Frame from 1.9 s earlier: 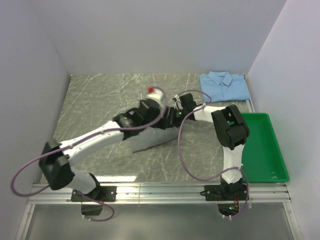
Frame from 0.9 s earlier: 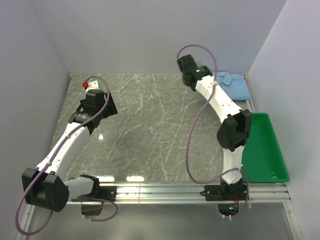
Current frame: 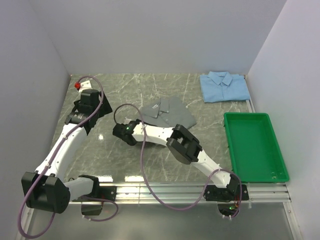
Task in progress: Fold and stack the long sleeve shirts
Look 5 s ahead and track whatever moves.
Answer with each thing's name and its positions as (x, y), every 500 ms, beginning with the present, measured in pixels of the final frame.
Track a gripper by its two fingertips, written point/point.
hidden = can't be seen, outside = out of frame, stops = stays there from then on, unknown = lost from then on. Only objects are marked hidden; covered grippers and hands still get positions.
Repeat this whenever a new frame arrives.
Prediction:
gray long sleeve shirt: (167, 120) (166, 120) (166, 121) (166, 121) (165, 121) (162, 119) (161, 117) (161, 117) (161, 116) stops
robot's left gripper: (92, 113)/(107, 107) (84, 112)/(99, 103) (95, 115)/(108, 108) (118, 119)/(128, 112) (144, 117)/(147, 115) (139, 113)/(143, 110) (142, 109)/(155, 110) (151, 126)/(159, 136) (153, 131)/(155, 133) (164, 129)/(164, 129) (165, 133)/(165, 133)
robot's right gripper: (155, 131)/(157, 126) (142, 137)/(146, 131) (155, 135)/(158, 134) (154, 141)/(157, 139) (182, 118)/(186, 118) (179, 123)/(184, 124) (185, 122)/(193, 128) (184, 124)/(190, 131) (184, 125)/(188, 134) (176, 125)/(180, 136) (171, 118)/(175, 129)

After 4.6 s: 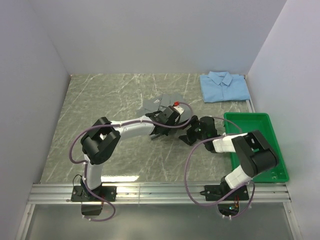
gray long sleeve shirt: (164, 115) (163, 116) (162, 117) (162, 113) (172, 98) (184, 90) (196, 86) (207, 84) (223, 83) (223, 86) (220, 86)
robot's left gripper: (165, 129)/(165, 129) (165, 133)/(166, 133) (163, 132)/(168, 134) (146, 123)/(159, 125) (104, 109)/(117, 104) stops
robot's right gripper: (175, 125)/(179, 136) (170, 118)/(173, 128) (166, 120)/(167, 124) (167, 119)/(167, 119) (176, 95)/(177, 95) (189, 85)/(189, 85) (200, 80)/(201, 80) (215, 79)/(215, 79) (229, 82)/(229, 82) (228, 87)/(229, 90) (219, 92)/(221, 97)

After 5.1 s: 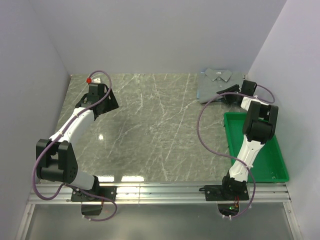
robot's left gripper: (104, 110)/(116, 105) (104, 110)/(116, 105) (105, 110)/(117, 105) (105, 110)/(117, 105) (105, 110)/(118, 105) (105, 110)/(118, 106) (105, 110)/(118, 106) (105, 110)/(118, 106) (104, 111)/(117, 106) (101, 107)/(114, 102) (85, 97)/(102, 90)
robot's right gripper: (217, 93)/(218, 97) (215, 88)/(215, 88) (210, 91)/(211, 99) (224, 82)/(227, 87) (228, 100)/(229, 106) (226, 88)/(228, 93) (212, 92)/(215, 97) (222, 84)/(225, 89) (233, 85)/(235, 91) (240, 82)/(245, 91) (261, 67)/(274, 82)

